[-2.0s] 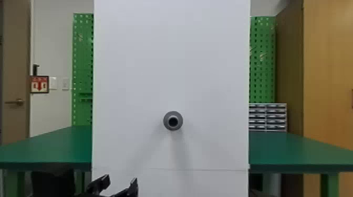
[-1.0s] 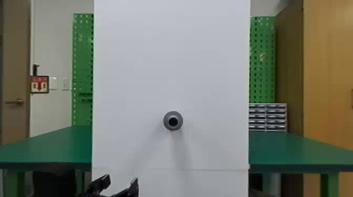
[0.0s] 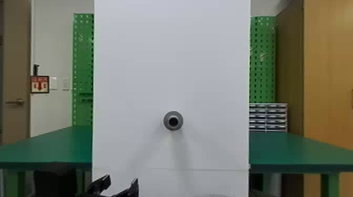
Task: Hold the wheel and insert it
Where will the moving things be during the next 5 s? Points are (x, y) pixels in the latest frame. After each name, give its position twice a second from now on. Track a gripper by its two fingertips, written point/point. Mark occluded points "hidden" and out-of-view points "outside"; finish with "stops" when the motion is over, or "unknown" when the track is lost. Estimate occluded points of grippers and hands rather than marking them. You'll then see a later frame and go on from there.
gray five-spoke wheel: (213, 196) (219, 196) (225, 196) (226, 187) (218, 160) (215, 140) (216, 133) (218, 127) (220, 125) (222, 124) (210, 124)
robot's left gripper: (119, 178)/(143, 181) (119, 178)/(143, 181) (121, 177)/(145, 180) (123, 178)/(147, 182) (125, 179)/(149, 183) (128, 178)/(152, 182) (128, 178)/(152, 182) (129, 178)/(153, 182) stops
robot's right gripper: outside outside outside (278, 183)/(282, 183) (266, 152)/(271, 152) (265, 133)/(270, 133) (265, 128)/(270, 128) (266, 122)/(270, 122) (270, 118)/(275, 118) (269, 119)/(274, 119) (258, 120)/(262, 120)

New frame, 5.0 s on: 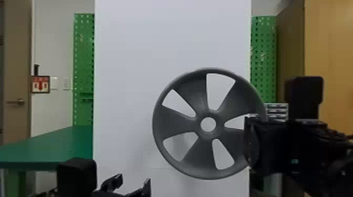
gray five-spoke wheel: (210, 124) (196, 125) (184, 124) (173, 124) (170, 124) (170, 123) (170, 124) (171, 125) (172, 124) (173, 121) (174, 121)
robot's left gripper: (131, 177)/(155, 182) (132, 177)/(156, 182) (132, 176)/(156, 181) (133, 176)/(157, 181) (134, 177)/(158, 181) (134, 177)/(159, 182) (136, 177)/(160, 182) (137, 178)/(161, 182) (137, 178)/(161, 183) stops
robot's right gripper: (258, 120)/(262, 120) (243, 118)/(247, 118) (234, 118)/(238, 118) (221, 116)/(225, 115) (218, 114)/(221, 114) (218, 114)/(222, 114) (216, 115)/(220, 115) (215, 118)/(219, 118) (216, 119)/(219, 119) (215, 116)/(218, 116) (215, 115)/(218, 114)

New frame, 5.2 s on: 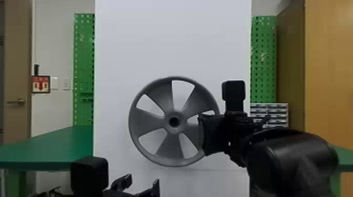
robot's right gripper: (215, 116)/(218, 116) (214, 117)/(217, 117) (215, 117)/(218, 117) (215, 120)/(218, 120) (219, 121)/(222, 121) (213, 124)/(216, 124) (215, 122)/(218, 122) (221, 123)/(224, 123) (222, 123)/(225, 123) (215, 125)/(235, 126) (206, 126)/(237, 127)

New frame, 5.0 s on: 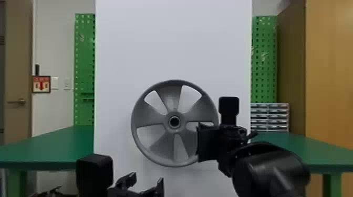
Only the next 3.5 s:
robot's left gripper: (144, 176)/(168, 182) (144, 177)/(167, 182) (143, 177)/(166, 183) (142, 177)/(165, 182) (140, 175)/(164, 180) (137, 175)/(161, 180) (130, 175)/(154, 179) (125, 175)/(149, 178)
robot's right gripper: (206, 126)/(237, 127) (203, 123)/(234, 124) (196, 119)/(228, 120) (196, 123)/(230, 124) (203, 146)/(239, 148) (203, 176)/(240, 178) outside outside

